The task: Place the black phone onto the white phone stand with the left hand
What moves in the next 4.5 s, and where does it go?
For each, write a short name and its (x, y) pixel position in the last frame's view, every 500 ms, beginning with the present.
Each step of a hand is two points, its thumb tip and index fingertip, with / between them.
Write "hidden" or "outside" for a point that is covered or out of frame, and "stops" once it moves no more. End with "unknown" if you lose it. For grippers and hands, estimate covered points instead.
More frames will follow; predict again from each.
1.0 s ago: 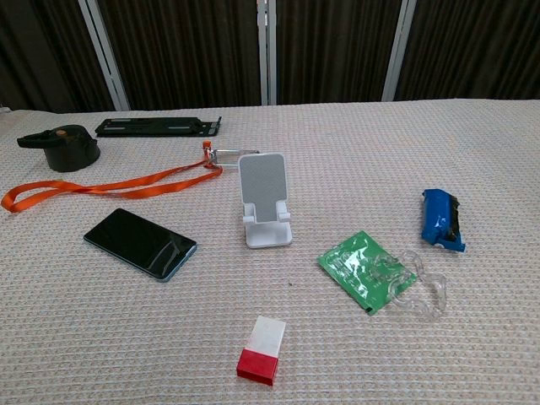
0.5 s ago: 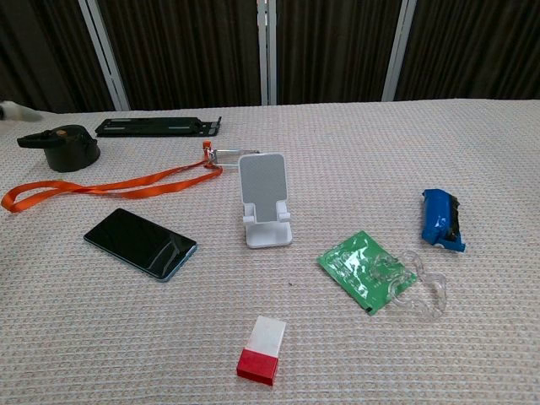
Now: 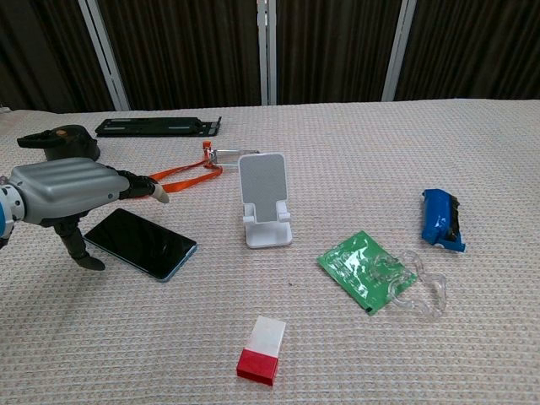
black phone: (140, 244) (140, 244) (136, 239) (139, 191) (189, 141) (239, 143) (251, 152) (255, 159) stops
left robot hand: (102, 267)/(166, 201) (112, 268)/(161, 219) (117, 264)/(160, 221) (119, 216)/(165, 172) (164, 155)/(221, 132) (211, 150)/(271, 150) (223, 161)/(282, 163) (228, 168)/(287, 170) (221, 167)/(321, 166) (173, 140)/(269, 80)

